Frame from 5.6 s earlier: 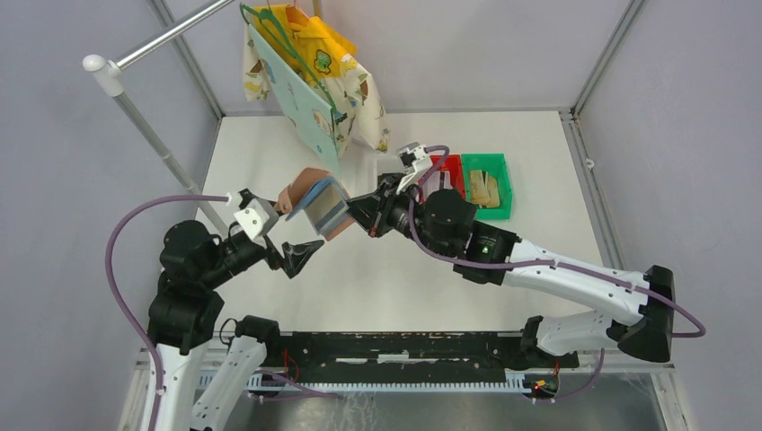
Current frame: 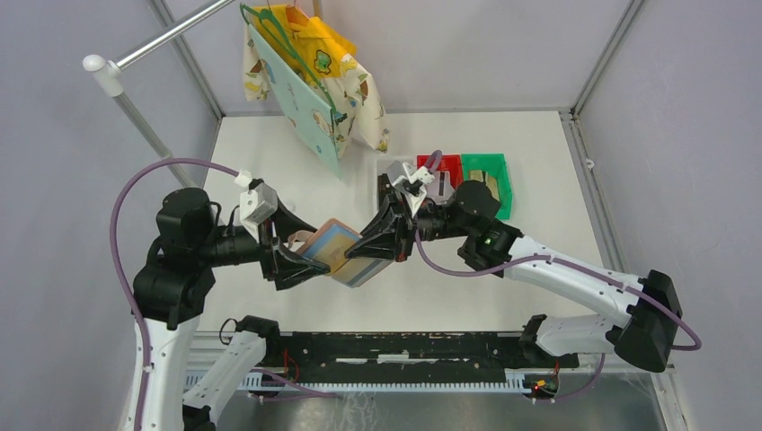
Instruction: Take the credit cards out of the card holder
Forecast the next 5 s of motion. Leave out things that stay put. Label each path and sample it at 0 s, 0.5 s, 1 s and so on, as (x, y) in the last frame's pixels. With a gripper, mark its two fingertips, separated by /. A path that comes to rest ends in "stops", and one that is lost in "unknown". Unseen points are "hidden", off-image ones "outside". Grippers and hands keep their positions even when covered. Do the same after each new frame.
pink card holder with blue sleeves: (343, 252) (344, 246) (345, 223) (343, 212) (343, 207) (342, 207) (345, 211) (346, 208) (348, 205) stops
gold credit card: (337, 251) (337, 245) (337, 222) (341, 210) (340, 207) (340, 207) (344, 209) (349, 211) (353, 215) (353, 214) (367, 219)
robot's left gripper: (325, 235)/(331, 264) (332, 243)/(332, 244) (333, 220)/(333, 220) (336, 211)/(336, 211) (337, 207)/(337, 207) (336, 209)/(336, 209) (338, 209)/(338, 209) (340, 207)/(340, 208) (338, 203)/(338, 204) stops
robot's right gripper: (345, 250)/(345, 250) (345, 249)/(344, 246) (381, 215)/(387, 184) (360, 228)/(362, 215) (350, 229)/(350, 220) (342, 221)/(340, 216) (343, 219)/(343, 219) (349, 221)/(349, 221) (356, 225)/(356, 225) (345, 224)/(344, 223) (357, 229)/(357, 229)

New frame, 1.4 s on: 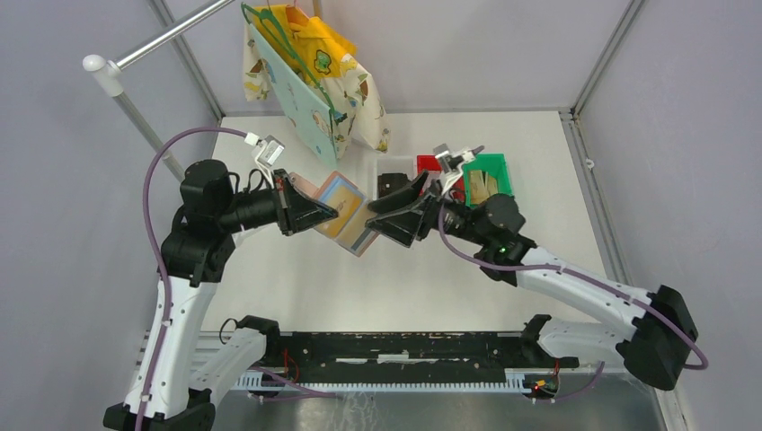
gold credit card: (341, 211) (341, 207) (339, 207) (343, 209) (348, 211) (353, 215) (353, 214) (364, 218) (408, 207) (461, 187) (480, 186)
robot's right gripper: (366, 222)/(368, 206) (351, 230)/(351, 220) (343, 222)/(340, 216) (342, 217)/(342, 217) (347, 220)/(347, 220) (353, 224)/(353, 224) (348, 224)/(347, 223) (349, 227)/(349, 227) (400, 213)/(400, 213) (450, 195)/(450, 195) (483, 181)/(483, 181)

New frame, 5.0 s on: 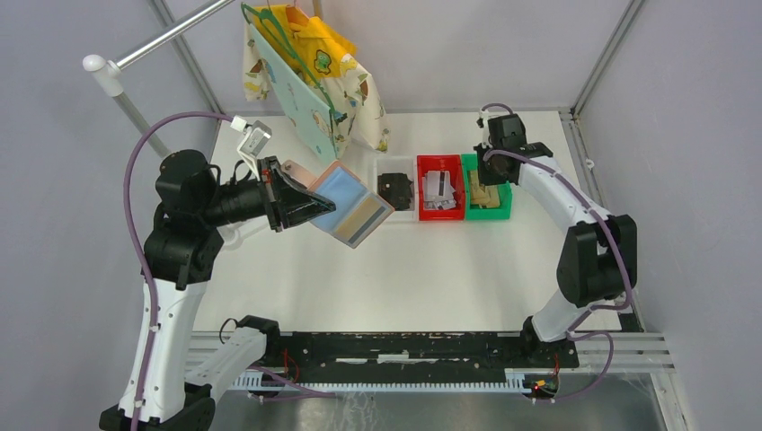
pink card holder with blue sleeves: (349, 204) (349, 204) (349, 204) (349, 204) (348, 206) (343, 221) (341, 235) (342, 240) (343, 237) (346, 233) (348, 231)
robot's left gripper: (334, 204)/(334, 204) (334, 203)/(335, 204) (335, 203)/(335, 203) (335, 203)/(335, 203) (335, 202)/(335, 203) (335, 224)/(335, 224) (336, 236)/(336, 236) (335, 241)/(335, 242) (332, 228)/(337, 250) (334, 230)/(335, 235) (336, 226)/(337, 232)
robot's right gripper: (484, 181)/(484, 181) (481, 186)/(481, 186) (473, 189)/(480, 188) (477, 179)/(498, 176) (435, 156)/(466, 141) (384, 220)/(392, 182) (357, 258)/(356, 219) (348, 246)/(346, 233) (343, 226)/(343, 226) (357, 224)/(357, 224) (354, 227)/(354, 227)

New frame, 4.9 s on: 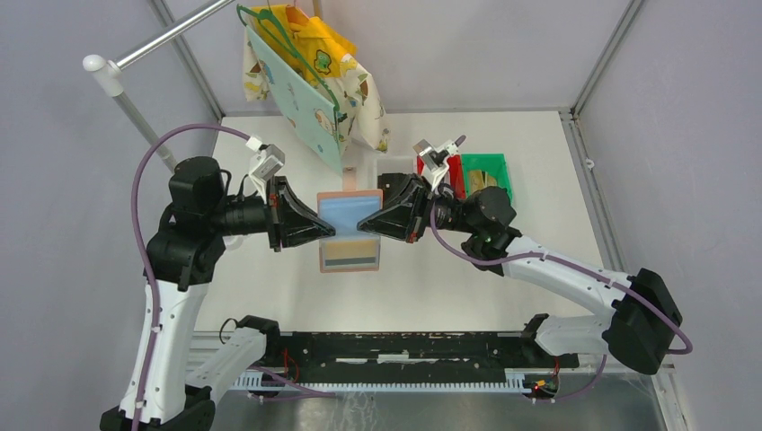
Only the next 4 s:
pink card holder with blue sleeves: (350, 230) (342, 234) (345, 227) (345, 222) (344, 218) stops
robot's left gripper: (335, 228)/(336, 229) (337, 229)/(337, 229) (340, 221)/(340, 221) (340, 216)/(340, 216) stops
robot's right gripper: (357, 224)/(357, 224) (349, 228)/(348, 228) (366, 264)/(360, 251) (372, 268)/(369, 256) (363, 259)/(362, 250) (361, 246)/(361, 239) (365, 242)/(365, 234) (376, 263)/(375, 249) (370, 254)/(367, 239)

